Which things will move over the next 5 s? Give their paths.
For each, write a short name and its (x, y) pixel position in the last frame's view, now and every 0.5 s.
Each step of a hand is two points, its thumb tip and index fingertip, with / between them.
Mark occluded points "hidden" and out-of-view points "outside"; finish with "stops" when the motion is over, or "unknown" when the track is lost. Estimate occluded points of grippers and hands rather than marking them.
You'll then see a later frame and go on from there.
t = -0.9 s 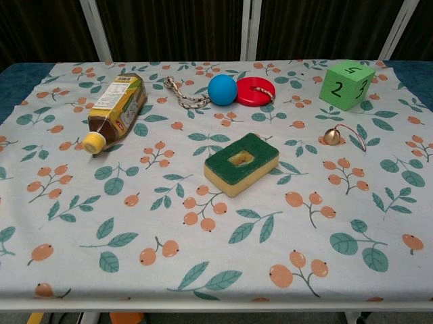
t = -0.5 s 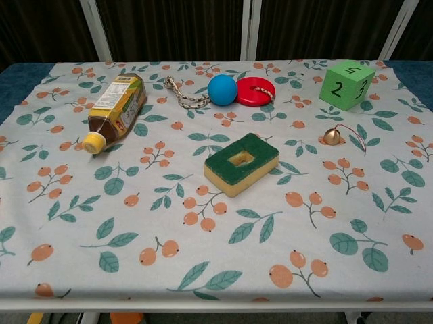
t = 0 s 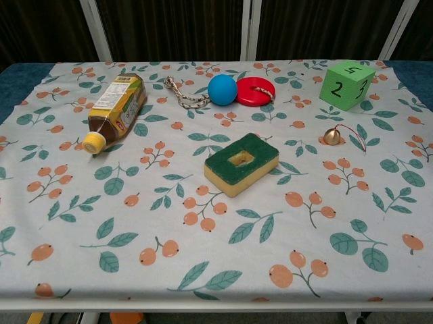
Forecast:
small brass bell with red string: (332, 136) (332, 136) (332, 136) (332, 136) (332, 136) (332, 136) (332, 136) (333, 136) (335, 134) (348, 103) (354, 102)
five-fingered robot hand: outside (382, 136)/(345, 78) (360, 136)/(332, 105) (347, 136)/(327, 116) (345, 134)/(334, 124) (342, 132)/(334, 124) (342, 132)/(337, 126) (341, 129)/(339, 125) (340, 122)/(340, 119) (354, 92)/(355, 88) (365, 88)/(365, 84)

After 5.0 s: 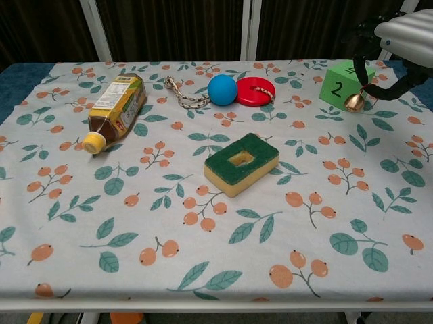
small brass bell with red string: (354, 102) (356, 97) (364, 96) (360, 82) (375, 88) (379, 74) (382, 75) (377, 100) (387, 136) (376, 145) (370, 151)
five-fingered robot hand: (365, 88)/(365, 84) (365, 83)/(365, 79) (369, 82)/(369, 79) (368, 77)/(369, 72) (381, 74)/(381, 69) (385, 63)/(386, 59) (384, 63)/(385, 58) (389, 86)/(390, 82) (396, 124)/(393, 113) (396, 141)/(373, 93) (396, 151)/(361, 82)

